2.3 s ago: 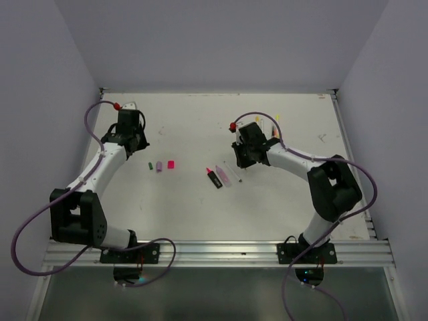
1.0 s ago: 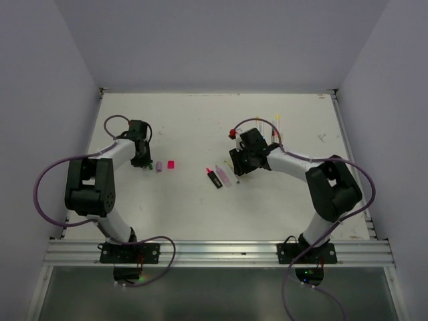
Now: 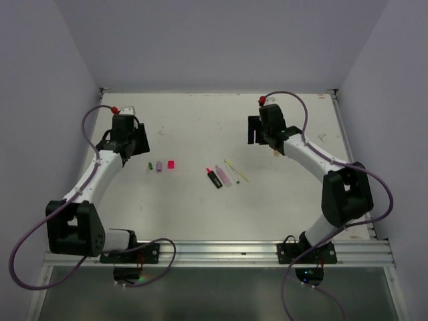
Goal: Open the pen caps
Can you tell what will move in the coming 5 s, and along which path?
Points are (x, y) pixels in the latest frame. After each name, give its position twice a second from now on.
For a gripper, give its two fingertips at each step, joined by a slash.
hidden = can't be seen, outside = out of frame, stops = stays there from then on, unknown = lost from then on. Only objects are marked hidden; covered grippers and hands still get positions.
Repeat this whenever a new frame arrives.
white marker with yellow end: hidden (258, 129) (257, 130) (253, 134) (238, 144) (209, 154) (202, 161) (201, 161) (200, 162) (200, 162) (204, 160)
yellow marker cap: hidden hidden hidden hidden (234, 134) (201, 141) (194, 147) hidden hidden hidden hidden
robot's left gripper: (131, 150)/(145, 147) (114, 151)/(138, 145) (114, 151)/(138, 144) (116, 149)/(141, 144) (142, 144)/(163, 143) (170, 135)/(185, 137) (188, 141)/(197, 141) (195, 142)/(197, 142) (195, 143)/(196, 143) (196, 141)/(197, 141) (197, 137)/(199, 137)
robot's right gripper: (251, 138)/(267, 137) (251, 126)/(259, 125) (254, 130)/(261, 130) (254, 131)/(255, 131) (240, 147)/(240, 147) (210, 159)/(210, 159) (202, 162)/(202, 161) (200, 163)/(201, 162) (193, 168)/(202, 160) (193, 164)/(195, 162) (198, 165)/(199, 163)

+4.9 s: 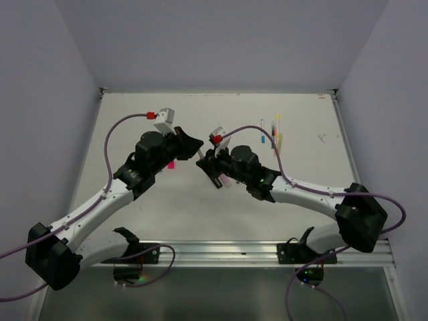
white marker with yellow end: (204, 160) hidden hidden (243, 165) stops
robot's left gripper: (198, 140)/(200, 139) (160, 94)/(162, 93) (138, 135)/(140, 135) (135, 157)/(137, 157) (139, 166)/(141, 166) (140, 168)/(143, 167) (138, 167)/(145, 166) (122, 150)/(140, 145) (117, 158)/(140, 151) (119, 155)/(142, 149) (120, 155)/(142, 149)
robot's right gripper: (197, 164)/(199, 162) (212, 191)/(213, 190) (238, 160)/(240, 159) (240, 166)/(242, 165) (241, 168)/(243, 167) (238, 170)/(245, 165) (240, 154)/(254, 146) (259, 134)/(273, 132) (259, 136)/(268, 136) (258, 139)/(264, 139) (241, 138)/(248, 138)

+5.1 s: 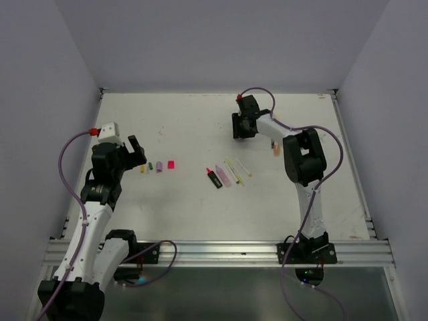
white marker with blue end: hidden hidden (253, 129) (252, 132) (251, 136) (251, 136) (250, 137) (241, 140) (219, 149) (194, 154) (190, 157)
blue marker cap: hidden hidden (245, 133) (243, 132) (243, 129) (243, 129) (243, 129) (236, 131) (213, 139) (187, 142) hidden
robot's left gripper: (120, 155)/(142, 149) (120, 155)/(142, 149) (121, 155)/(143, 150) (122, 155)/(144, 150) (122, 155)/(144, 150) (122, 155)/(144, 150) (122, 154)/(145, 149) (131, 151)/(152, 148) (153, 146)/(170, 144) (176, 139)/(185, 138) (184, 141)/(186, 140)
robot's right gripper: (236, 137)/(243, 137) (243, 122)/(251, 121) (256, 121)/(263, 121) (260, 129)/(266, 129) (260, 139)/(268, 139) (253, 133)/(263, 131) (247, 139)/(255, 137) (242, 145)/(244, 144) (218, 148)/(220, 147) (193, 157)/(194, 156) (190, 159)/(191, 158)

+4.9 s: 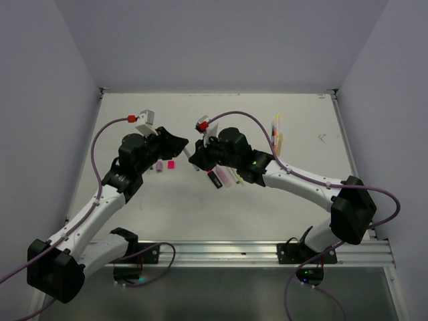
white marker with blue end: (190, 157) (189, 157) (187, 156) (201, 175) hidden hidden hidden (249, 152) (249, 157) (248, 160) (246, 162)
robot's left gripper: (182, 141)/(187, 140) (184, 139)/(185, 138) (181, 137)/(182, 137) (177, 131)/(178, 131) (141, 108)/(142, 108) (134, 154)/(136, 154) (135, 166)/(138, 165) (134, 168)/(142, 167) (118, 154)/(139, 148) (113, 151)/(136, 144) (115, 152)/(137, 145)
robot's right gripper: (190, 159)/(191, 158) (184, 160)/(189, 155) (181, 161)/(183, 159) (192, 172)/(193, 171) (215, 187)/(216, 185) (236, 154)/(238, 152) (245, 153)/(247, 152) (249, 159)/(251, 158) (248, 164)/(250, 163) (244, 162)/(254, 157) (263, 136)/(273, 135)

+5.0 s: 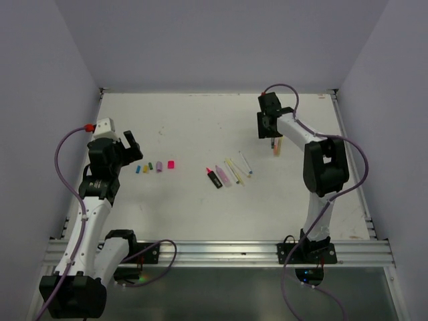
dark green pen: (273, 136) (273, 136) (273, 136) (271, 135) (267, 134) (267, 134) (262, 136) (238, 139) (205, 140) (196, 149) (187, 157)
robot's left gripper: (115, 152)/(137, 145) (115, 152)/(138, 145) (115, 152)/(138, 145) (115, 152)/(138, 145) (116, 152)/(139, 145) (116, 151)/(139, 145) (119, 149)/(142, 144) (137, 145)/(157, 142) (170, 140)/(184, 140) (179, 140)/(188, 138) (181, 139)/(183, 138)
robot's right gripper: (265, 137)/(274, 136) (269, 140)/(274, 140) (269, 139)/(273, 140) (269, 138)/(273, 138) (268, 137)/(272, 137) (265, 137)/(270, 137) (265, 138)/(266, 138) (239, 141)/(240, 141) (200, 153)/(201, 152) (189, 160)/(189, 160) (187, 162)/(187, 161)

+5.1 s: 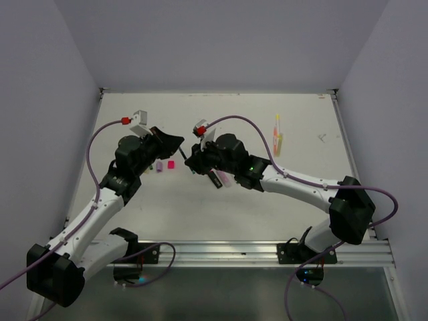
dark green pen: (185, 159) (185, 159) (192, 171) (209, 191) (207, 185) stops
robot's left gripper: (181, 138)/(182, 138) (180, 139)/(181, 139) (181, 144)/(183, 144) (162, 107)/(164, 106) (171, 138)/(173, 137) (175, 151)/(177, 151) (179, 158)/(181, 157) (178, 163)/(180, 162) (176, 163)/(180, 162) (164, 131)/(175, 129) (121, 145)/(146, 139)
robot's right gripper: (185, 162)/(187, 160) (179, 160)/(183, 156) (183, 164)/(184, 163) (206, 193)/(207, 193) (203, 182)/(204, 182) (208, 179)/(210, 178) (205, 172)/(215, 168) (223, 170)/(236, 167) (232, 165)/(244, 162) (251, 146)/(266, 146) (271, 137)/(280, 139)

